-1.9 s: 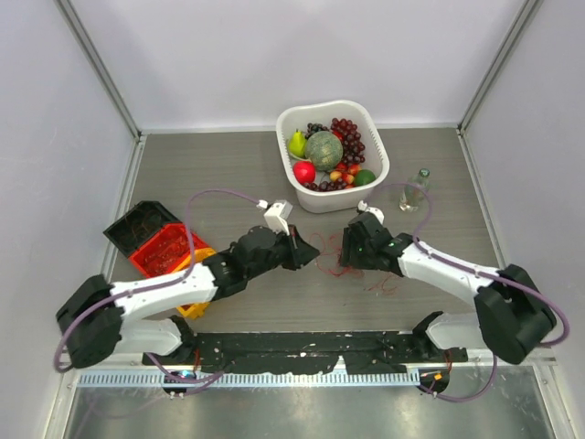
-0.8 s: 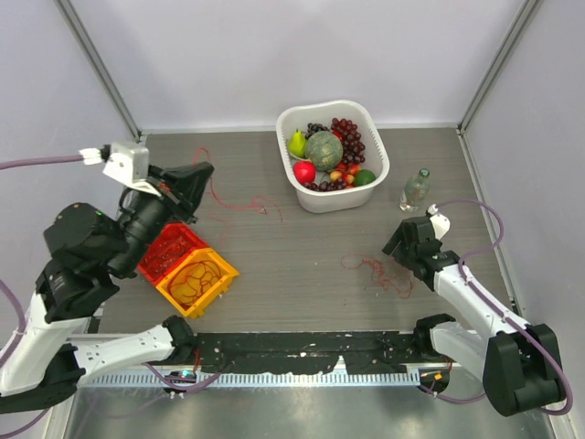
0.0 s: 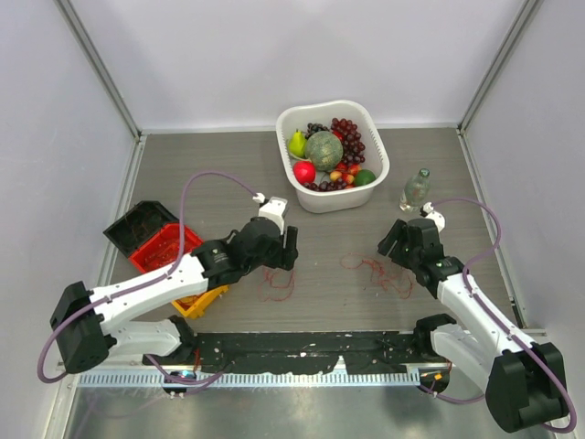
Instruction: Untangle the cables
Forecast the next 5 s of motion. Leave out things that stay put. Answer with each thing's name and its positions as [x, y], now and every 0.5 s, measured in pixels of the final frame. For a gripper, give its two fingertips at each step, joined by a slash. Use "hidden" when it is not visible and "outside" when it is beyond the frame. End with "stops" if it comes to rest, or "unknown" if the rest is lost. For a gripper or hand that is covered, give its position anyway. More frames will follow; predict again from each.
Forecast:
thin red cable: [279, 280] [262, 291] [258, 293] [258, 294] [258, 294] [237, 279] [212, 262] [196, 265] [198, 275] [200, 279] [202, 282]
robot's left gripper: [275, 246]/[297, 253] [269, 257]/[297, 268] [264, 265]/[291, 274] [255, 256]/[288, 260] [261, 275]/[291, 270] [271, 252]/[271, 252] [193, 198]/[193, 197] [188, 225]/[188, 225] [195, 267]/[195, 267] [186, 278]/[201, 261] [201, 240]/[224, 228]

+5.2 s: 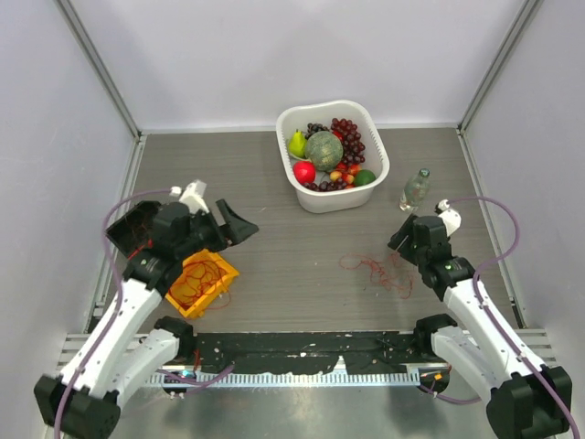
thin red cable: [375, 273] [375, 273] [330, 289] [325, 289] [289, 250] [249, 206] [212, 214] [201, 242] hidden hidden hidden
thin red cable: [387, 276] [387, 276] [342, 290] [338, 289] [357, 272] [379, 253] [390, 246] [389, 248] [378, 254] [354, 268] [330, 281]
robot's left gripper: [238, 234]/[257, 227] [294, 274]/[312, 282] [287, 266]/[308, 274] [275, 278]/[295, 282] [288, 289]/[289, 289] [239, 220]/[239, 221] [179, 219]/[180, 219] [189, 261]/[189, 261] [189, 283]/[189, 283] [175, 290]/[180, 284] [197, 244]/[218, 230]
robot's right gripper: [394, 237]/[413, 250] [398, 249]/[414, 261] [331, 269]/[346, 272] [348, 266]/[366, 270] [353, 276]/[367, 279] [389, 257]/[389, 257] [415, 247]/[415, 247] [414, 247]/[414, 247] [414, 246]/[414, 247] [413, 246]/[413, 246] [380, 248]/[380, 248]

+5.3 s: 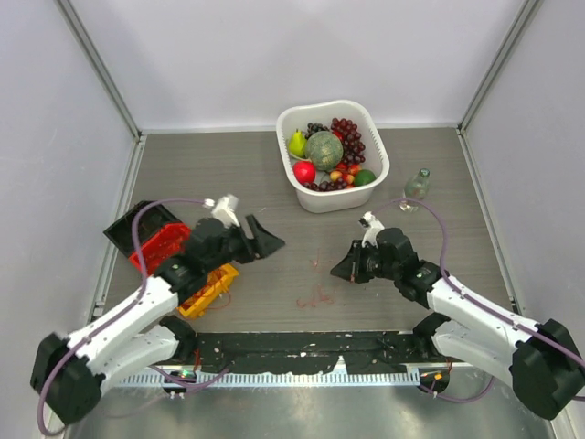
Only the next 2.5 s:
thin red cable: [315, 289] [308, 265] [287, 258] hidden [204, 268] [203, 271]
robot's left gripper: [266, 245]/[283, 241] [313, 279]/[328, 289] [313, 280]/[313, 280] [219, 244]/[219, 244] [193, 269]/[197, 266] [180, 257]/[205, 236]
robot's right gripper: [334, 271]/[334, 271] [322, 263]/[322, 263] [324, 261]/[330, 262] [338, 258]/[355, 260] [340, 259]/[356, 262] [341, 261]/[358, 264]

